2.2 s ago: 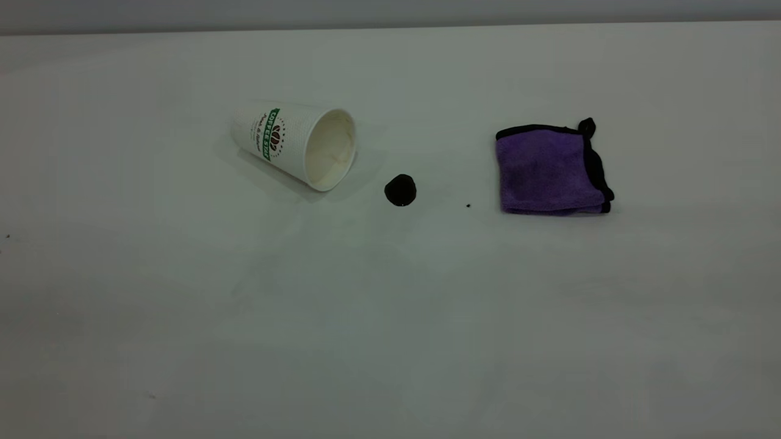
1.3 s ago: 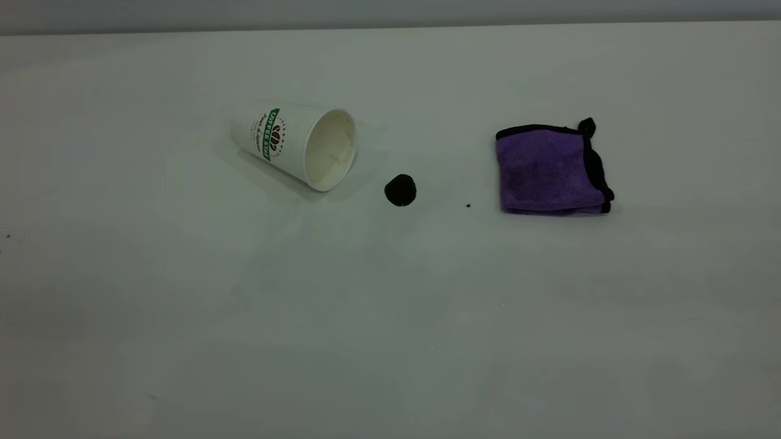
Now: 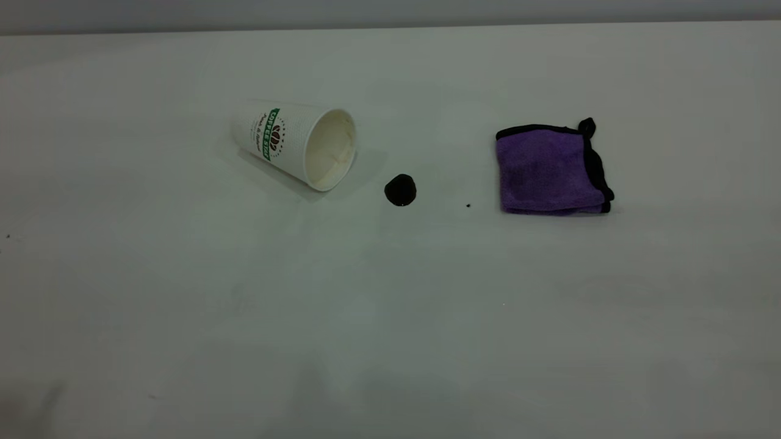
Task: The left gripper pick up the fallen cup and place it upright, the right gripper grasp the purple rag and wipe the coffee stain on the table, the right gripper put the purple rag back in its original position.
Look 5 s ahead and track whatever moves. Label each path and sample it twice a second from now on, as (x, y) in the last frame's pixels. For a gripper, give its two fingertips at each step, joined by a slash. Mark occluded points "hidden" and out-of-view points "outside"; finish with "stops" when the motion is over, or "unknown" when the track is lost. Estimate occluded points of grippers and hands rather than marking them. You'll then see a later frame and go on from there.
white paper cup: (298, 146) (298, 146) (298, 146) (298, 146) (298, 146) (298, 143) (299, 138) (293, 120) (266, 87) (254, 113) (258, 136)
robot's left gripper: outside outside (240, 72)/(294, 100) (308, 76)/(354, 109) (303, 87)/(346, 120) (290, 101)/(331, 134) (273, 118)/(303, 144) (269, 87)/(269, 87) (245, 67)/(245, 67) (222, 116)/(222, 116) (225, 131)/(229, 131)

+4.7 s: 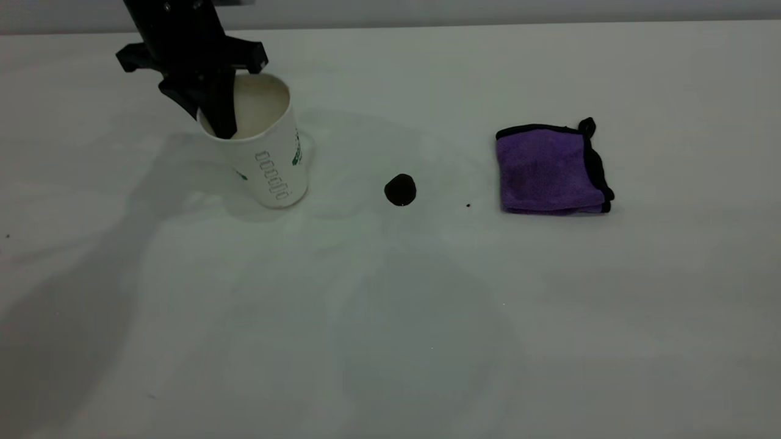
robot's left gripper: (224, 133)/(225, 133) (221, 131)/(234, 131) (211, 76)/(242, 78) outside outside outside outside outside outside outside outside
robot's right gripper: outside outside outside outside outside outside outside outside outside outside (734, 22)/outside

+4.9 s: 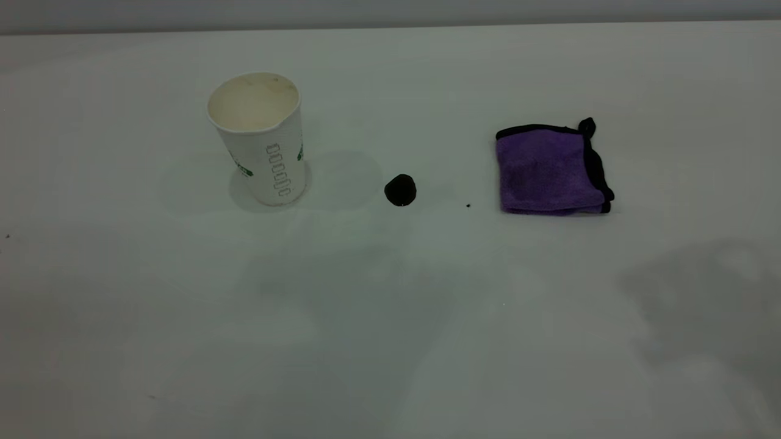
purple rag with black trim: (553, 169) (553, 169) (553, 169) (553, 169) (531, 169) (471, 170) (406, 196) (369, 256) (435, 222) (555, 169) (603, 159)
robot's right gripper: outside (618, 125)/(663, 107) (554, 142)/(592, 129) (543, 168)/(581, 154) (543, 176)/(554, 170) (450, 152)/(453, 150) (410, 187)/(413, 185) (365, 262)/(367, 259) (429, 218)/(432, 216) (578, 165)/(583, 164) (607, 163)/(621, 162)

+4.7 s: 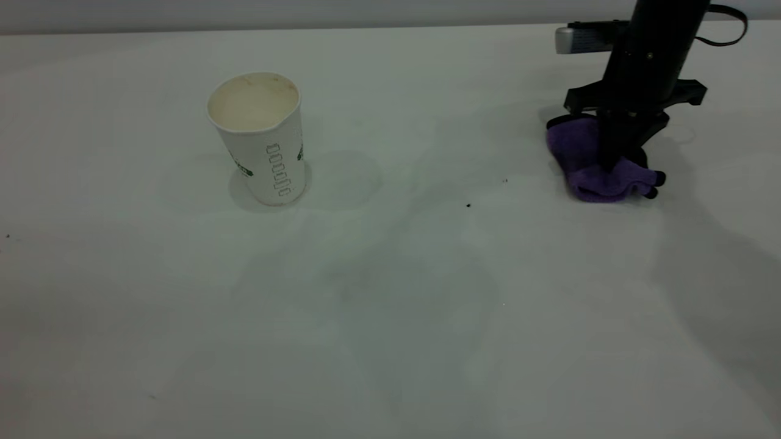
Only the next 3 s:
robot's right gripper: (610, 161)/(615, 160) (600, 163)/(629, 161) outside outside outside outside outside

